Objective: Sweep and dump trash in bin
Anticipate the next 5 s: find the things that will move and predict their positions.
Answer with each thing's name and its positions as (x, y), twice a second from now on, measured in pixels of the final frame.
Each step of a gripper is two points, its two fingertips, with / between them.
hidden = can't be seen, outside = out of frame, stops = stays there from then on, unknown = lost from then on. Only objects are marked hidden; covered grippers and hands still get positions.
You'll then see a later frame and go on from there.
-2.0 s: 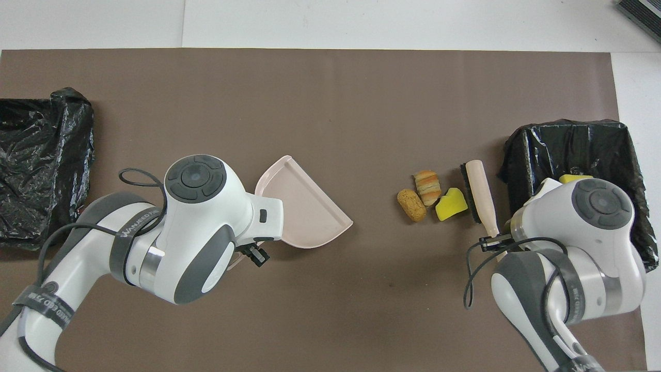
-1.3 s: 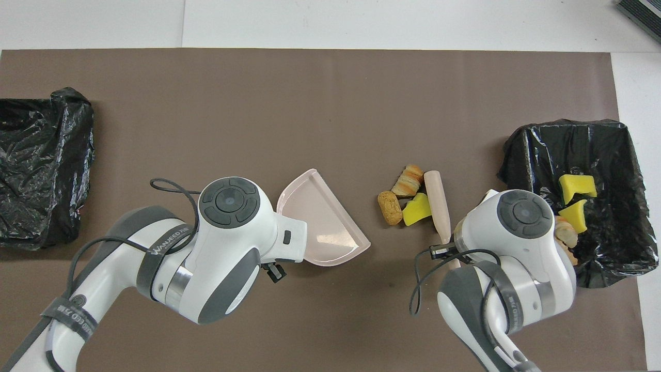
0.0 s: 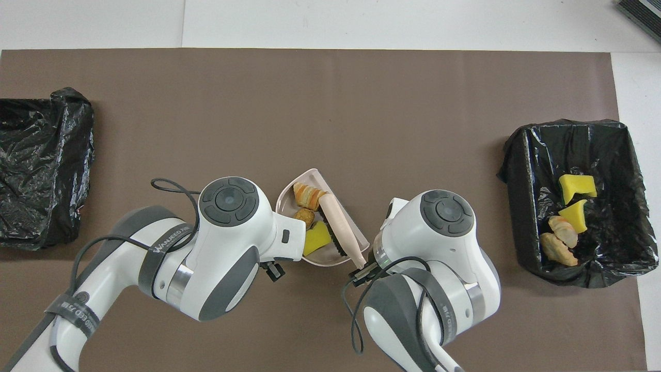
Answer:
pale pink dustpan: (314, 224) (301, 211) (292, 197) (264, 182) (197, 173) (99, 168) (21, 170) hidden hidden hidden hidden
beige hand brush: (352, 241) (375, 228) (387, 239) (376, 267) (331, 294) (299, 312) stops
striped croissant piece: (309, 195) (301, 185) (288, 172) (260, 156) (197, 146) (107, 139) (25, 140) hidden hidden (43, 151) (43, 151)
brown oval bread roll: (303, 218) (293, 209) (281, 197) (253, 186) (185, 177) (85, 171) (5, 169) hidden hidden (18, 179) (15, 178)
yellow sponge piece: (316, 238) (308, 224) (298, 211) (274, 195) (209, 188) (108, 185) (19, 187) hidden hidden (10, 204) (16, 204)
robot's left gripper: (268, 262)/(260, 252) (262, 253)/(253, 244) (257, 245)/(247, 236) (231, 232)/(220, 224) (149, 226)/(138, 217) (27, 224)/(18, 212) outside outside outside outside outside
robot's right gripper: (373, 272)/(364, 277) (398, 258)/(389, 263) (398, 272)/(387, 274) (395, 294)/(383, 296) (338, 323)/(326, 324) (306, 340)/(294, 340) (310, 338)/(291, 340) (336, 308)/(292, 313) (393, 249)/(347, 265) (461, 203)/(416, 219) (545, 176)/(498, 186)

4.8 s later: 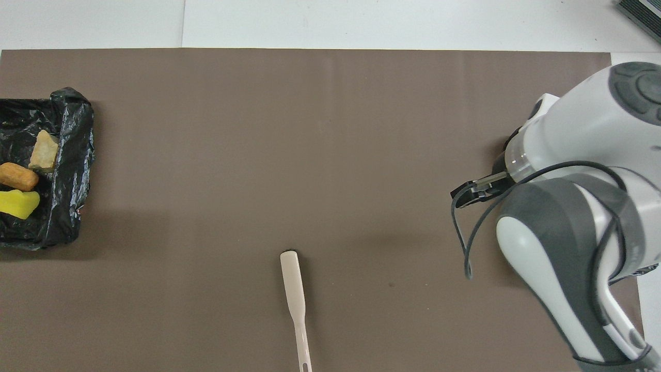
pale pink dustpan: hidden hidden (5, 143) (31, 139) (108, 136) (191, 127) (245, 124) (266, 126) (279, 137) (289, 147) (298, 154)
robot's left gripper: outside outside outside outside (62, 192)/(48, 186) (158, 183)/(143, 178) (238, 182)/(223, 180) (261, 180)/(246, 178) (269, 189)/(254, 187) (276, 202)/(262, 199) (290, 207)/(277, 204)
robot's right gripper: (507, 187)/(462, 201) (593, 163)/(543, 168) (632, 177)/(577, 178) (627, 178)/(572, 179) stops

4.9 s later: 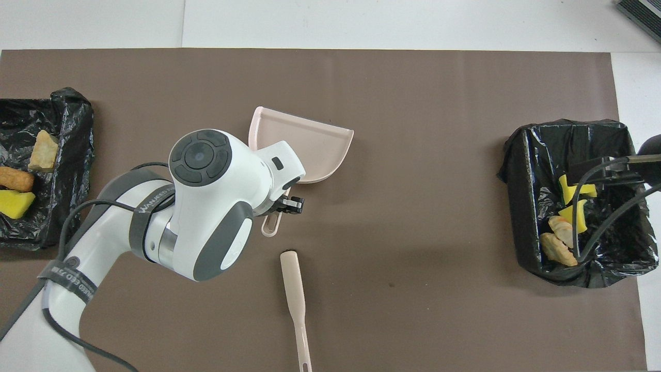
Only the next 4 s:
robot's left gripper: (286, 206)/(273, 203) (299, 208)/(286, 206) (301, 205)/(289, 204) (282, 197)/(245, 196) (186, 191)/(141, 193) (112, 185)/(60, 190) (59, 196)/outside (76, 206)/(14, 209) (63, 202)/(0, 207)

